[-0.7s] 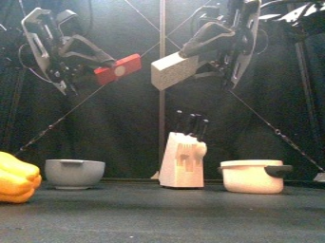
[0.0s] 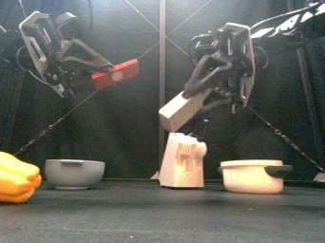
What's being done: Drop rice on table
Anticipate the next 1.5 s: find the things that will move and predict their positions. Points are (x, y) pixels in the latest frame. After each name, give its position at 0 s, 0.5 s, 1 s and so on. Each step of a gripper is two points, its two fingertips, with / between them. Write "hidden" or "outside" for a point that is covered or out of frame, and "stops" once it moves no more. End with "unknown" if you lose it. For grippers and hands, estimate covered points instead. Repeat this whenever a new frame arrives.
beige rectangular box: (184, 109) (172, 142) (165, 173) (178, 189)
red rectangular box: (115, 75) (113, 84) (111, 92) (111, 93)
left gripper: (113, 68)/(110, 82) (110, 78)/(107, 92) (109, 87)/(105, 99) (109, 87)/(105, 99)
right gripper: (184, 95)/(196, 114) (174, 132)/(184, 142) (167, 162)/(176, 165) (173, 167)/(183, 170)

